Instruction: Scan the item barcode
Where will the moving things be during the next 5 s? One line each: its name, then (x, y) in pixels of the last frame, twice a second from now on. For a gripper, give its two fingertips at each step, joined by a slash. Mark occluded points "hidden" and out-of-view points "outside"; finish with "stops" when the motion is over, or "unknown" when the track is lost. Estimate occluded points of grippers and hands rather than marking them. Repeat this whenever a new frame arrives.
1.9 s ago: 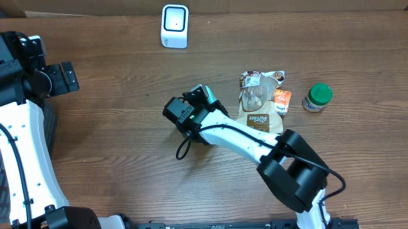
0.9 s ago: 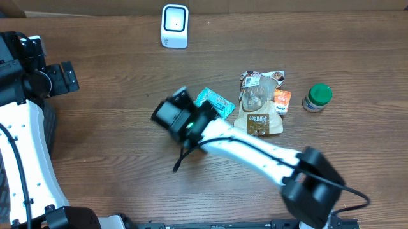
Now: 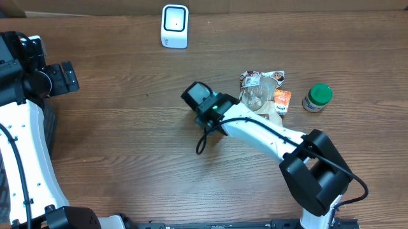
teal wipes packet: (215, 104) hidden hidden hidden (184, 114) (167, 125) (164, 132) (171, 131) (177, 128) (178, 128) (182, 130)
robot's right gripper: (211, 121)/(224, 106) (213, 123)/(223, 109) (217, 121)/(223, 112) (220, 116)/(220, 116) (199, 125)/(199, 125) (167, 137)/(167, 137) (172, 143)/(172, 143) (181, 137)/(190, 138) (191, 124)/(207, 124) (186, 136)/(195, 137) (194, 136)/(206, 136)

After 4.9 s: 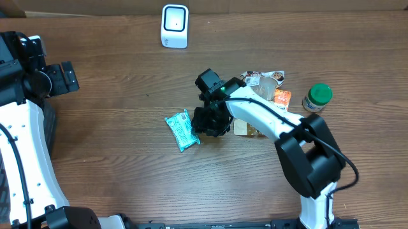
teal wipes packet: (182, 130) (181, 130) (180, 131) (179, 128) (178, 125) (176, 121) (173, 117) (180, 126) (182, 127) (184, 126) (194, 106)
robot's right gripper: (195, 134)/(207, 135) (183, 155)/(190, 154) (188, 155)/(194, 156) (205, 127)/(210, 128) (196, 136)/(205, 138) (188, 134)/(197, 137) (188, 126)/(189, 126) (195, 129)/(206, 127) (191, 126)/(199, 128) (193, 130)/(193, 130) (207, 111)/(207, 111)

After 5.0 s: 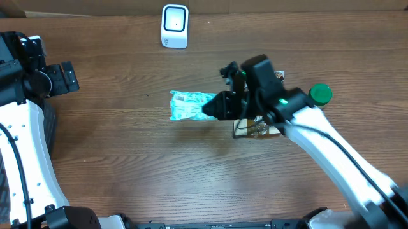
teal wipes packet: (194, 106) (206, 108) (204, 111) (201, 92) hidden hidden (183, 12) (181, 12) (180, 13) (195, 31) (237, 75)
robot's right gripper: (207, 111)/(207, 111) (219, 115)/(219, 115) (217, 117)/(217, 117) (214, 95)/(214, 95) (205, 1)/(205, 1) (193, 4)/(193, 4) (190, 13)/(190, 13) (181, 11)/(181, 11) (182, 13)/(182, 13) (194, 19)/(194, 19) (257, 71)/(257, 71)

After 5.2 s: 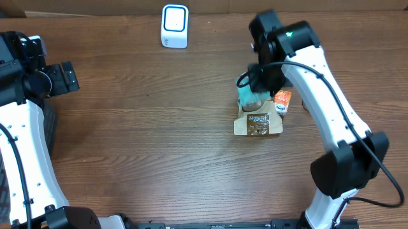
teal wipes packet: (254, 93) (278, 101) (298, 125) (302, 130) stops
small orange packet: (282, 102) hidden (291, 104) stops
robot's right gripper: (264, 92)/(264, 92) (285, 98)/(303, 102) (273, 90)/(306, 95) (273, 94)/(308, 95) (273, 87)/(308, 87) (294, 84)/(333, 78) (292, 122)/(327, 117) (287, 127)/(320, 123) (285, 129)/(317, 127) stops

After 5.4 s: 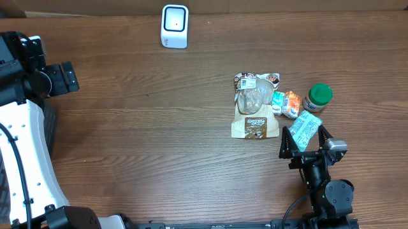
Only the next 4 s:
robot's left gripper: (32, 85)/(71, 76) (56, 86)/(99, 83) (66, 108)/(109, 104) (87, 126)/(125, 123) (99, 136)/(132, 132) stops

